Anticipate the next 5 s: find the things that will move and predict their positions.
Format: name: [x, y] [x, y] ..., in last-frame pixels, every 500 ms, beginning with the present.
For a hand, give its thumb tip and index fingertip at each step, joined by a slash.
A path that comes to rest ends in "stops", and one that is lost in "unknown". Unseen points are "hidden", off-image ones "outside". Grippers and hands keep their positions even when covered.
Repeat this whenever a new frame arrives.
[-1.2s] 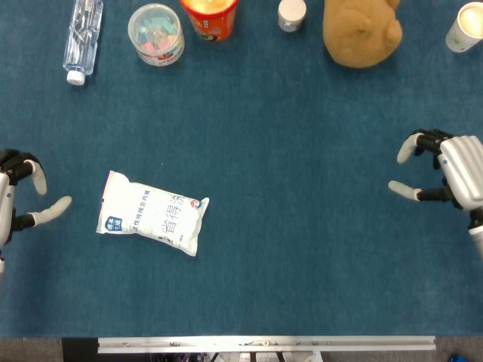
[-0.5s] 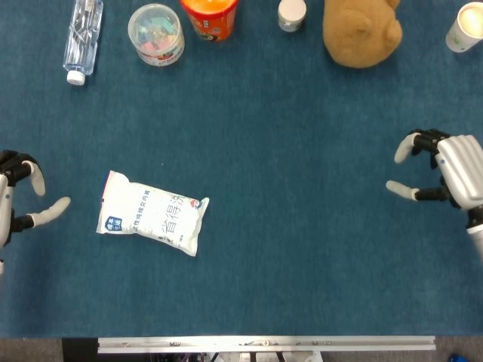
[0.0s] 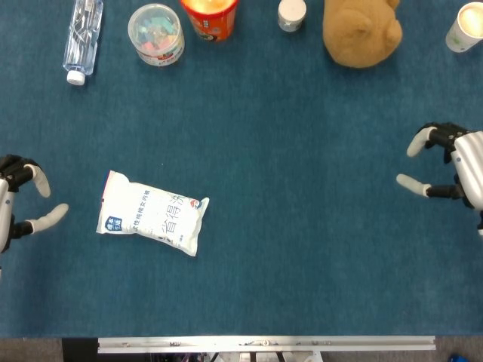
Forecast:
white plastic packet: [152, 213] [152, 213] [152, 213] [152, 213] [152, 213] [152, 213] [151, 216] [154, 220] stops
left hand: [66, 207]/[48, 195] [86, 223]/[91, 185] [102, 245]/[138, 178] [110, 242]/[156, 183] [118, 244]/[168, 188] [123, 241]/[172, 186] [127, 240]/[165, 195] [133, 241]/[165, 199] [131, 243]/[163, 202] [140, 248]/[165, 200] [152, 253]/[168, 198]
right hand: [398, 178]/[410, 155] [402, 173]/[412, 151] [414, 169]/[425, 146] [425, 170]/[437, 146] [429, 171]/[441, 148] [430, 172]/[443, 149] [433, 173]/[446, 150] stops

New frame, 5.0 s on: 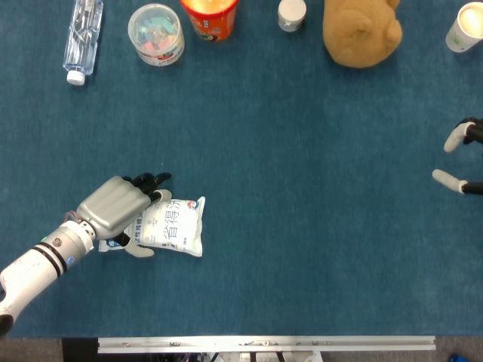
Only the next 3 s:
left hand: [152, 253]/[168, 198] [140, 246]/[169, 193] [133, 241]/[165, 196] [137, 242]/[169, 196] [145, 241]/[180, 176] [148, 225]/[168, 155] [109, 200]/[115, 142]
right hand: [434, 173]/[447, 151] [434, 173]/[447, 151] [434, 173]/[447, 151] [434, 174]/[446, 151] [433, 174]/[445, 152] [429, 174]/[442, 151] [417, 175]/[429, 151]

